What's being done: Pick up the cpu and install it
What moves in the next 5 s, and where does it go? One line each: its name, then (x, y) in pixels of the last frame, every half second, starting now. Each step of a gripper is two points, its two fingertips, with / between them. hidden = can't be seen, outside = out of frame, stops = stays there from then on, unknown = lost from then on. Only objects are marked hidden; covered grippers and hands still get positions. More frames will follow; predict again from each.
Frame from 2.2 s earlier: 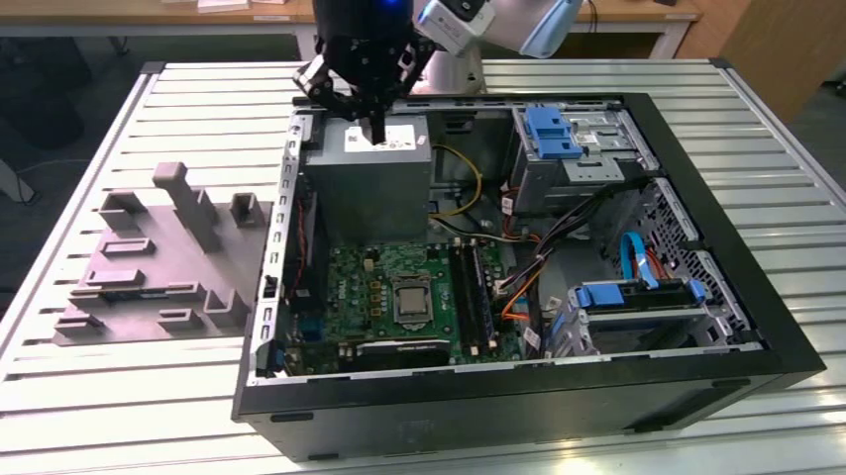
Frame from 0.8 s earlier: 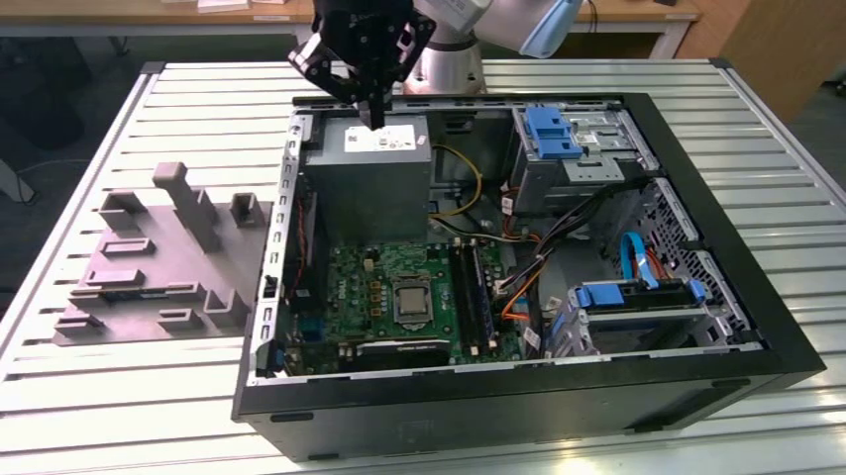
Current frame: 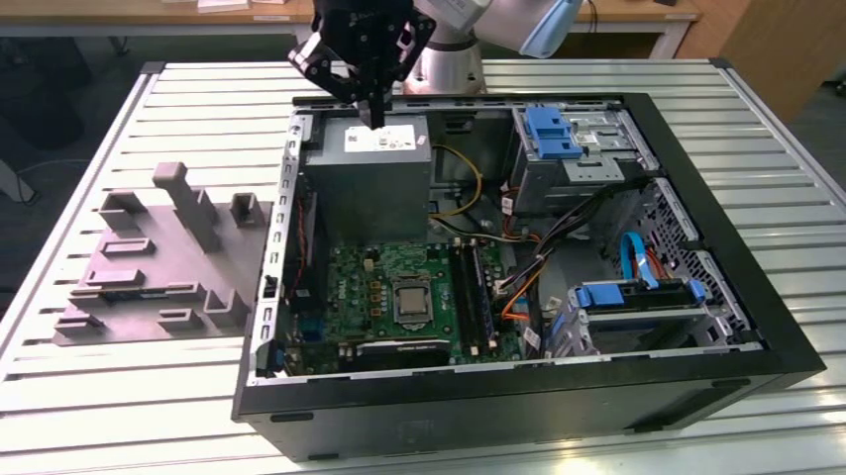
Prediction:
gripper: (374, 128)/(374, 128) (374, 133)/(374, 133) (374, 135)/(374, 135) (374, 139)/(374, 140) (375, 146)/(374, 146) (378, 150)/(377, 150) (381, 155)/(380, 156) (381, 163)/(381, 164) (381, 167)/(380, 167) (380, 169)/(380, 170) (381, 177)/(380, 177)

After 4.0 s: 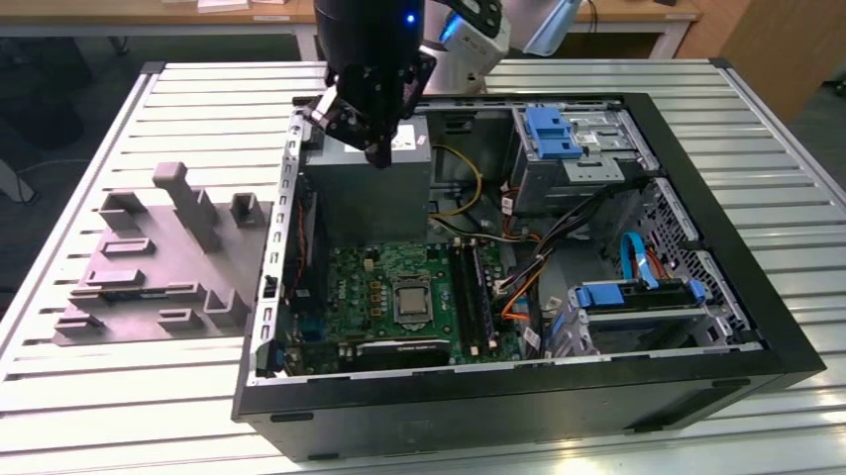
gripper: (381, 167)/(380, 167) (380, 169)/(380, 170) (381, 177)/(380, 177) (382, 184)/(381, 184) (383, 187)/(383, 187) (384, 189)/(384, 190) (386, 192)/(386, 193) (393, 200)/(392, 200) (401, 204)/(400, 204) (406, 207)/(406, 208) (408, 212)/(408, 212)

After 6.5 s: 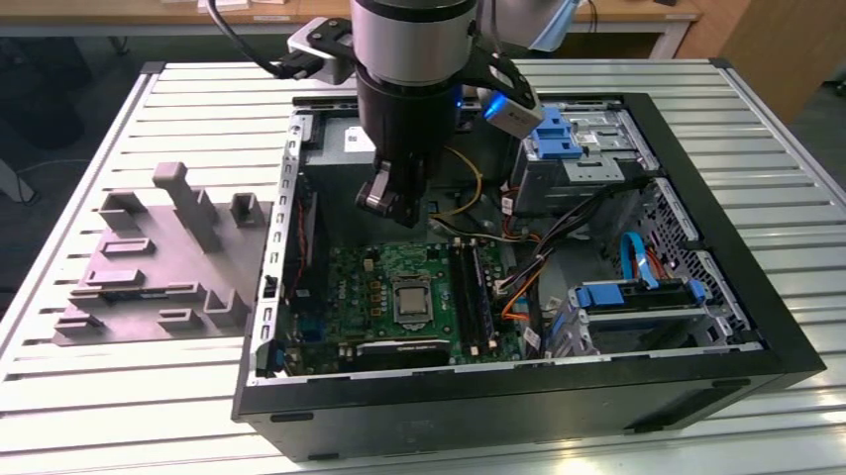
gripper: (409, 225)/(409, 225) (409, 225)/(409, 225) (410, 225)/(409, 226) (431, 233)/(430, 233) (431, 236)/(430, 237) (431, 241)/(431, 241) (433, 246)/(433, 246) (434, 249)/(434, 250) (434, 249)/(434, 250) (434, 252)/(434, 252) (439, 256)/(439, 257)

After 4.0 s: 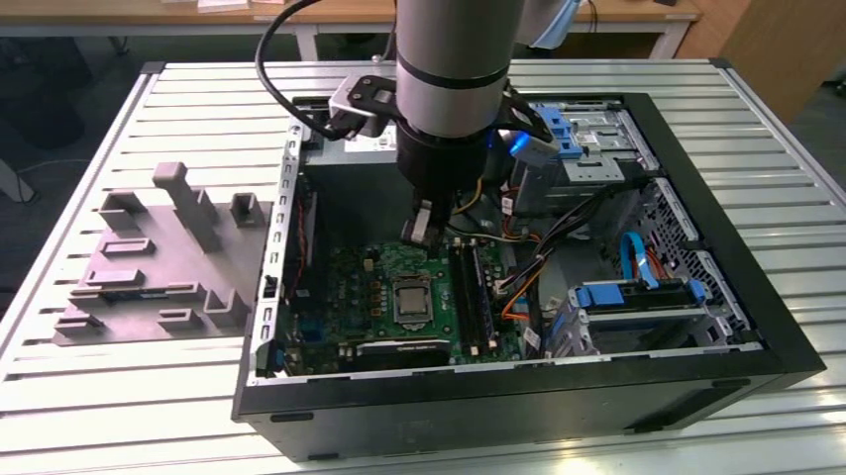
gripper: (434, 249)/(434, 250) (434, 252)/(434, 252) (439, 256)/(439, 257) (439, 260)/(439, 261) (439, 264)/(439, 264) (438, 267)/(438, 267) stops

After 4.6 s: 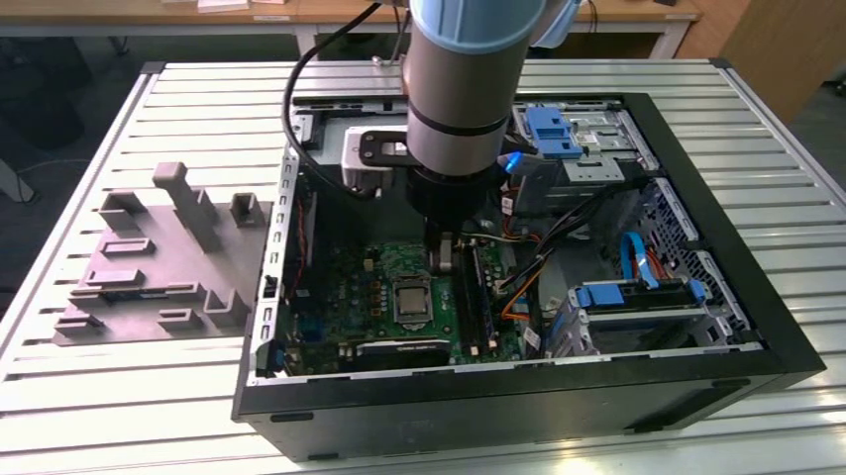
gripper: (438, 271)/(439, 271) (439, 271)/(439, 272) (439, 278)/(439, 279) (439, 282)/(439, 282) (439, 284)/(440, 284) (440, 286)/(440, 287) (440, 289)/(440, 289) (441, 293)/(441, 293) (441, 296)/(441, 297) (441, 301)/(441, 301) (441, 306)/(441, 306)

